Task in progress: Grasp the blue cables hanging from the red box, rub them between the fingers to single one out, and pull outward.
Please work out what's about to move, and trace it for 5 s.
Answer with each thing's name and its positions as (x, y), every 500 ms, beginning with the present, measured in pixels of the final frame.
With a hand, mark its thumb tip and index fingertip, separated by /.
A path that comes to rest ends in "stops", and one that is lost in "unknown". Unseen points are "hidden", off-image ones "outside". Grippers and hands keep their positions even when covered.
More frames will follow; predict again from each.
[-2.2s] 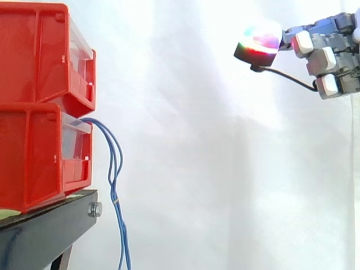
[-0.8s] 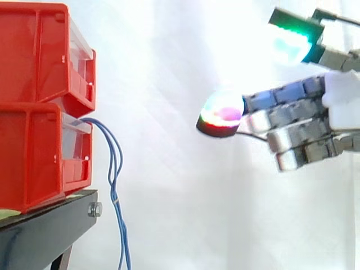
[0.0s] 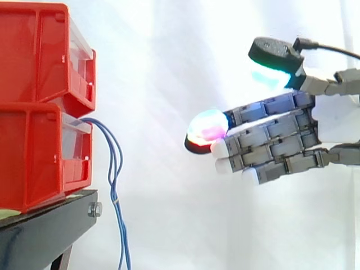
five-fingered robot hand: (250, 71)/(193, 131) (226, 128)/(168, 183) (224, 160)/(167, 214) (223, 171)/(163, 224) (220, 166)/(159, 218) (218, 159)/(156, 210) (211, 153)/(150, 202) (183, 158)/(127, 201) (159, 188)/(104, 224) (137, 216)/(85, 252) (143, 216)/(97, 258)

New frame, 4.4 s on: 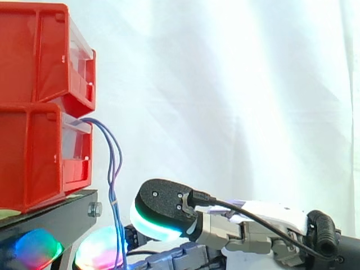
blue cable bundle: (112, 183) (117, 183) (121, 182) (137, 178) (160, 170) (164, 167) (162, 165) (153, 170) (139, 179) (139, 172) (116, 179)
five-fingered robot hand: (136, 215)/(82, 251) (142, 216)/(94, 257) (147, 216)/(107, 262) (161, 197)/(127, 244) (180, 165)/(153, 211) (176, 148)/(153, 189) (167, 134)/(147, 170) (163, 147)/(143, 181) (163, 177)/(139, 212) (158, 163)/(131, 199) (127, 186)/(98, 220)

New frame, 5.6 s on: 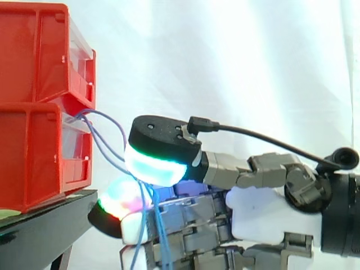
blue cable bundle: (134, 174) (147, 172) (168, 173) (186, 162) (195, 153) (208, 163) (220, 176) (222, 178) (217, 161) (215, 149) (216, 139)
five-fingered robot hand: (132, 163)/(111, 198) (146, 166)/(121, 191) (183, 179)/(151, 197) (189, 142)/(170, 181) (188, 129)/(177, 162) (228, 162)/(209, 181) (268, 193)/(242, 205) (266, 180)/(254, 211) (278, 164)/(262, 199) (281, 148)/(264, 184) (281, 137)/(267, 166)

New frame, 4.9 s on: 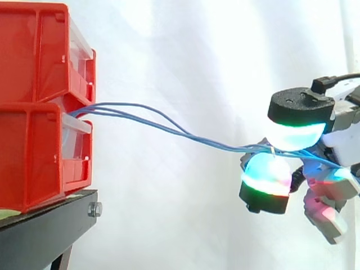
blue cable bundle: (215, 141) (220, 128) (245, 116) (243, 114) (243, 114) (244, 115) (243, 114) (241, 113) (241, 112) (244, 112) (246, 111)
five-fingered robot hand: (281, 138)/(267, 170) (283, 130)/(270, 151) (272, 102)/(249, 120) (263, 94)/(246, 118) (268, 96)/(247, 118) (271, 98)/(250, 120) (275, 102)/(251, 116) (280, 105)/(253, 111) (284, 108)/(254, 108) (282, 107)/(255, 111) (281, 102)/(255, 112)

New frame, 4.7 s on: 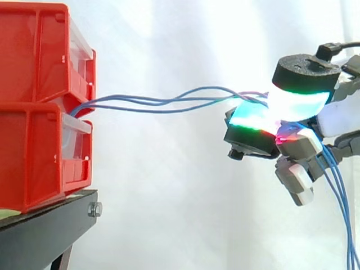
blue cable bundle: (245, 112) (246, 111) (245, 110) (241, 110) (240, 111) (241, 113) (241, 107) (238, 100) (243, 104) (246, 107) (246, 106)
five-fingered robot hand: (282, 107)/(255, 113) (280, 99)/(255, 112) (276, 95)/(255, 113) (269, 96)/(254, 117) (270, 91)/(256, 119) (276, 82)/(260, 121) (269, 78)/(257, 113) (264, 76)/(256, 106) (280, 87)/(256, 107) (290, 91)/(257, 109) (276, 77)/(258, 109)

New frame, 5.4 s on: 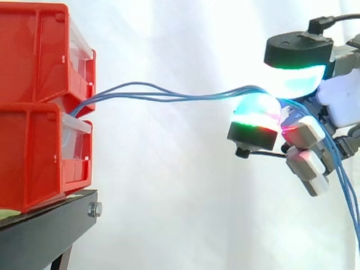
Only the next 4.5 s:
blue cable bundle: (244, 103) (226, 94) (227, 81) (238, 76) (237, 79) (226, 88) (215, 97) (214, 106) (214, 116) (213, 123)
five-fingered robot hand: (273, 84)/(257, 107) (282, 70)/(262, 98) (266, 47)/(262, 81) (267, 38)/(260, 69) (275, 43)/(262, 70) (284, 56)/(266, 77) (294, 69)/(271, 84) (291, 81)/(267, 97) (288, 93)/(263, 110) (285, 103)/(259, 120)

